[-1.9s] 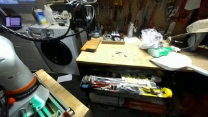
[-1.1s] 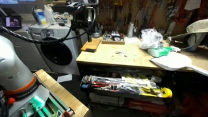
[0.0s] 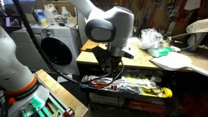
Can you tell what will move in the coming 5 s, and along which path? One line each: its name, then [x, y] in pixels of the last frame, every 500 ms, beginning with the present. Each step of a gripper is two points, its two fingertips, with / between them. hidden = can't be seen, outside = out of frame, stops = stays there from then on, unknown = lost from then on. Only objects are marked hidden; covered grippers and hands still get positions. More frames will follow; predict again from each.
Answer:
gripper: [114, 80]/[107, 70] [117, 86]/[112, 75] [120, 85]/[115, 74] [123, 89]/[121, 78] [126, 91]/[124, 80] [127, 91]/[126, 84] [128, 90]/[127, 87] [127, 88]/[127, 87] [126, 87]/[126, 86] [126, 88]/[126, 85] [126, 92]/[125, 82]

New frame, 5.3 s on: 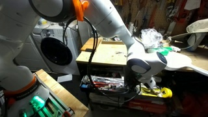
clear plastic packet of tools: [121, 87] [121, 87] [121, 87] [121, 87] [121, 85] [121, 83] [121, 81] [122, 79] [123, 76] [124, 69] [121, 54]
gripper: [126, 92]/[126, 83] [126, 90]/[126, 87] [126, 89]/[126, 88] [127, 88]/[127, 88] [126, 88]/[126, 87] [123, 85]/[123, 85] [123, 85]/[123, 84] [125, 85]/[125, 85] [127, 78]/[127, 77] [127, 69]/[127, 69] [125, 52]/[125, 52]

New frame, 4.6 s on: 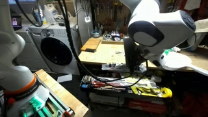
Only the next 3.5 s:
clear plastic packet of tools: [124, 68] [120, 51] [117, 41] [118, 38] [118, 40] [117, 45] [116, 48] [116, 49]
gripper: [127, 66]/[127, 66] [125, 49]/[125, 48] [121, 39]/[121, 39] [121, 34]/[121, 34] [122, 38]/[122, 38] [120, 43]/[120, 43] [120, 47]/[119, 44] [123, 49]/[119, 44]

